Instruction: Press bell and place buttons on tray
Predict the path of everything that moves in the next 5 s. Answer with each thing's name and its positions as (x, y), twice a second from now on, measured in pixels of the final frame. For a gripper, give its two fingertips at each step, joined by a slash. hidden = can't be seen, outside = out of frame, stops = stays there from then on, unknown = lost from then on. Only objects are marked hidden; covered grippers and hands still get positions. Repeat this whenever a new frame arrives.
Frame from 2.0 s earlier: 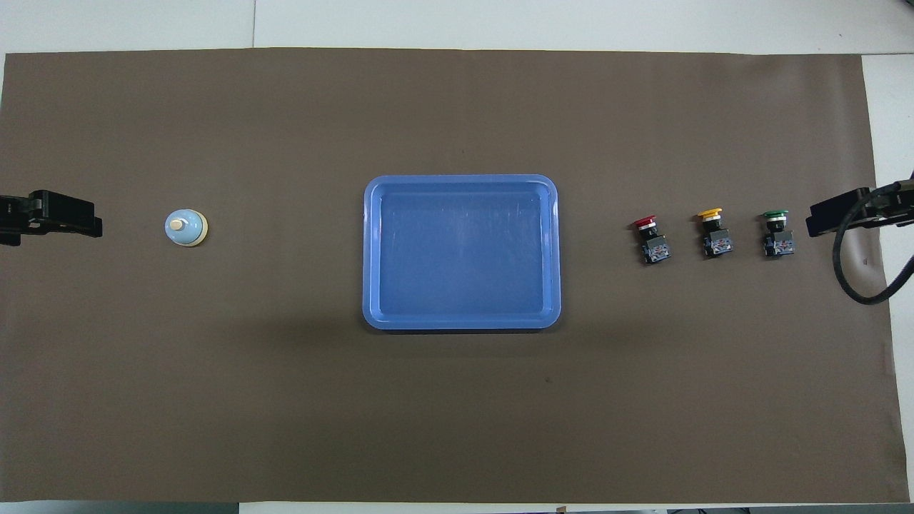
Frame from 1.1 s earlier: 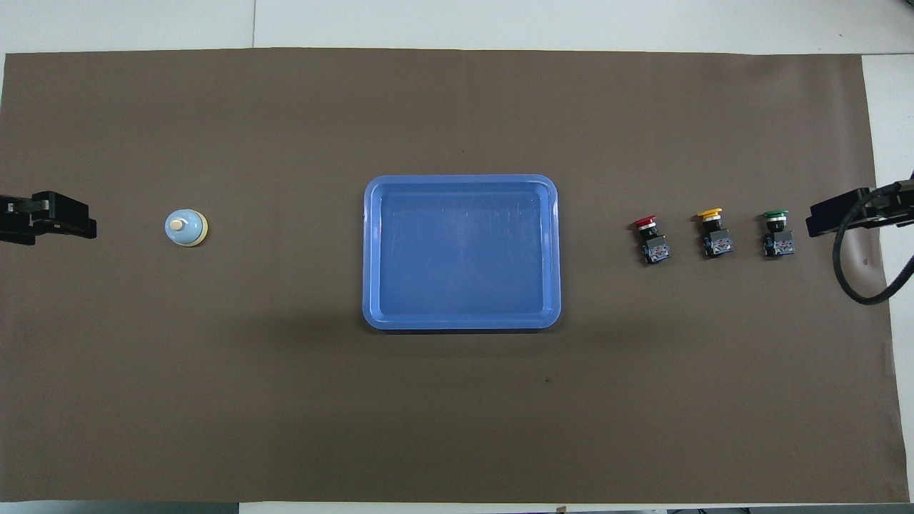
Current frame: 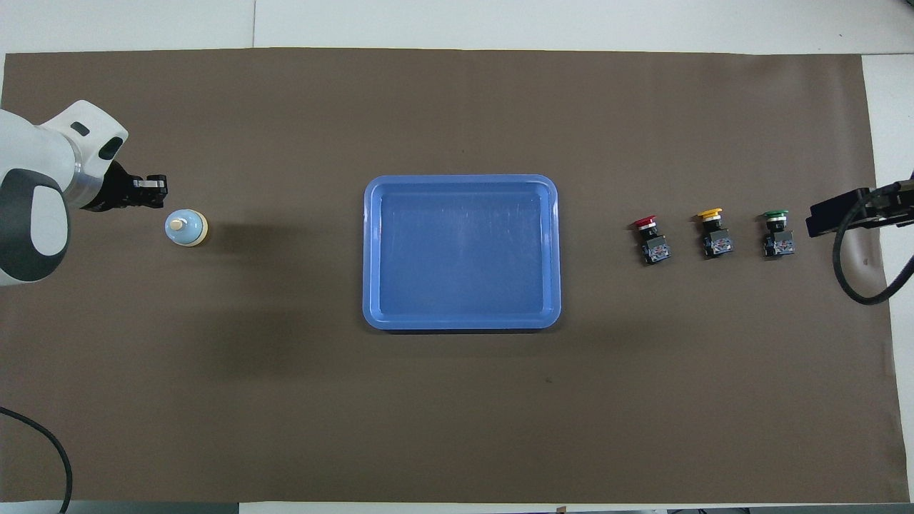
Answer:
green push button: (777, 234) (777, 234) (777, 234) (777, 234) (777, 234) (777, 234) (777, 234) (769, 217) (610, 197) (534, 225) (480, 257)
robot's left gripper: (154, 197)/(153, 197) (167, 213)/(166, 213) (172, 217)/(172, 217) (136, 211)/(123, 213) (109, 245)/(37, 254) (118, 252)/(45, 260) (110, 259)/(35, 267) (109, 257)/(33, 265) (104, 257)/(28, 265) stops
robot's right gripper: (898, 216)/(816, 225) (898, 216)/(816, 225) (908, 215)/(825, 223) outside/(845, 199) (834, 175)/(776, 179) (806, 206)/(756, 210) (785, 219)/(752, 222) (769, 203)/(752, 204) (620, 188)/(601, 185) (518, 229)/(500, 226) (515, 238)/(475, 231)

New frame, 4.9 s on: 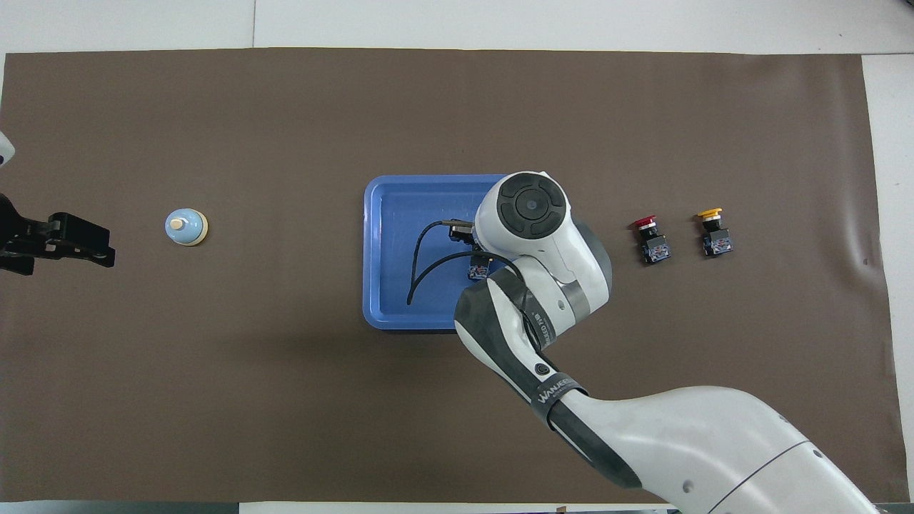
yellow push button: (715, 233) hidden (715, 233) (715, 233) (715, 232) (715, 227) hidden (542, 236) (520, 246) (508, 251) (508, 251)
robot's right gripper: (505, 242)/(471, 237) (631, 197)/(576, 192) (744, 194)/(692, 199) (748, 204)/(698, 211) (729, 215)/(690, 222) (719, 207)/(701, 210) (604, 208)/(584, 207) (530, 232)/(512, 231) (547, 235)/(511, 232) (656, 204)/(603, 208) (677, 220)/(628, 231)

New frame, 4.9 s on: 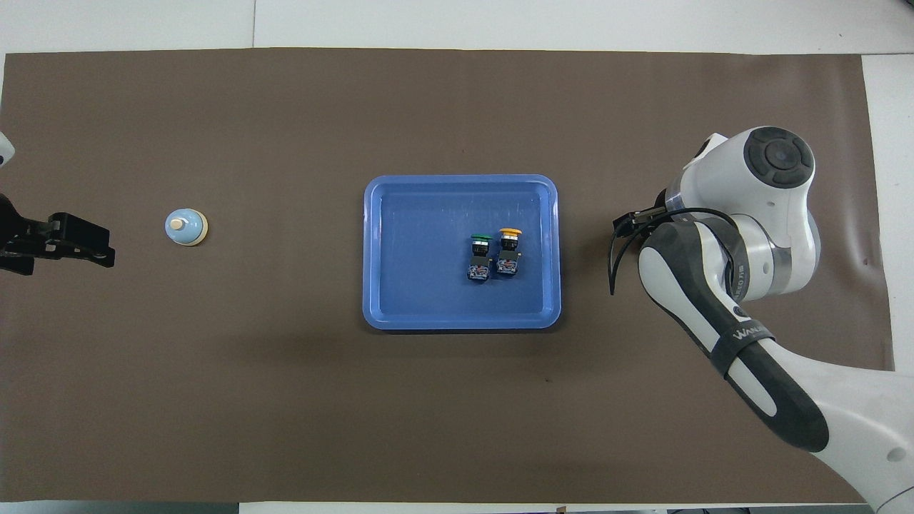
red push button: hidden (653, 240) (653, 240) (654, 228) hidden hidden (434, 253) stops
robot's right gripper: (673, 217)/(624, 227) (679, 234)/(631, 245) (663, 246)/(640, 250) (653, 229)/(630, 229) (490, 257)/(466, 254) (446, 261)/(422, 257) (475, 244)/(421, 234) (684, 194)/(613, 193) (872, 223)/(790, 225) (884, 227)/(803, 226) (879, 224)/(798, 223)

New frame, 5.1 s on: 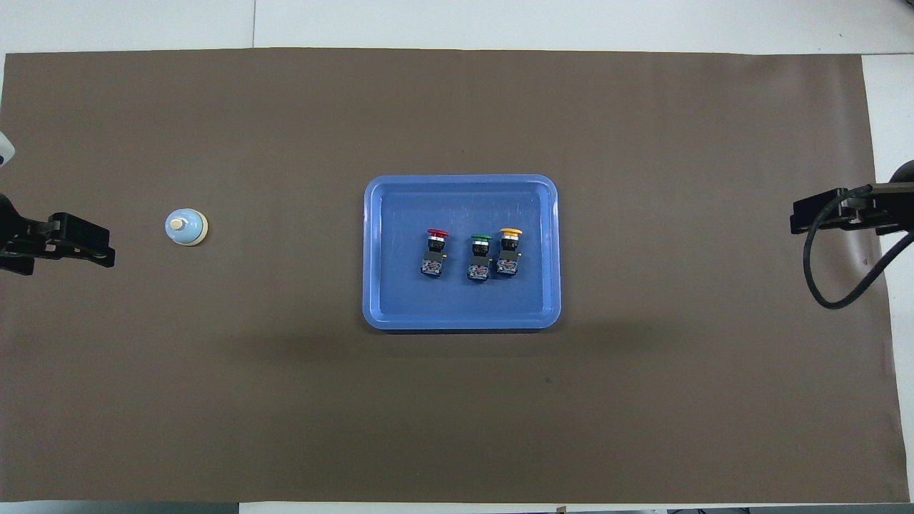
robot's left gripper: (102, 257)/(25, 265) (102, 257)/(25, 265) (102, 257)/(25, 265) (102, 257)/(25, 265) (102, 257)/(25, 265) (102, 257)/(25, 265) (102, 257)/(25, 265) (102, 257)/(25, 265) (98, 237)/(36, 244) (98, 246)/(97, 246) (146, 220)/(146, 220)
robot's right gripper: (879, 224)/(798, 223) (868, 232)/(789, 230) (860, 237)/(783, 236) stops

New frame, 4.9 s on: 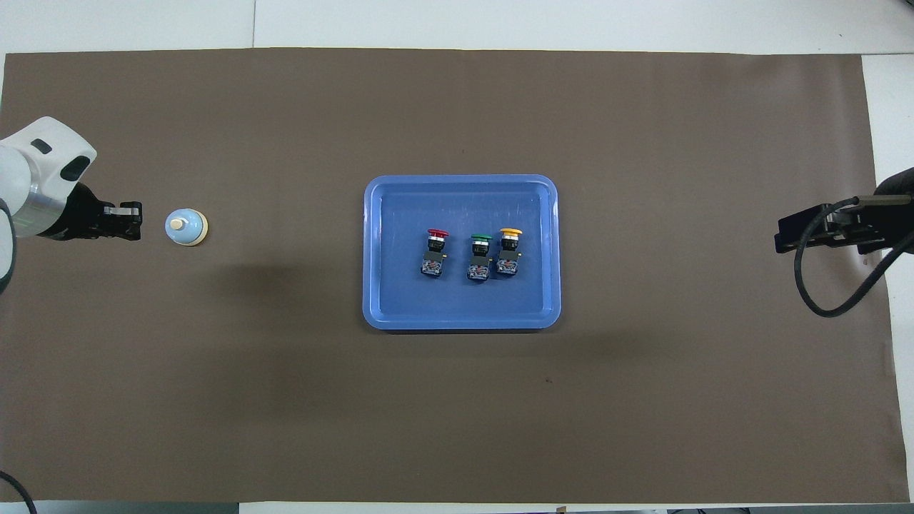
robot's left gripper: (133, 228)/(133, 228) (166, 209)/(165, 209) (174, 209)/(173, 209) (142, 210)/(128, 211) (114, 235)/(46, 243) (126, 244)/(55, 249) (115, 230)/(43, 236) stops
robot's right gripper: (860, 243)/(783, 242) (860, 243)/(783, 242) (860, 243)/(783, 242) (860, 243)/(783, 242) (860, 243)/(783, 242) (860, 243)/(783, 242) (860, 243)/(783, 242) (857, 243)/(779, 243) (787, 245)/(711, 256) (814, 243)/(737, 250) (814, 243)/(736, 250)

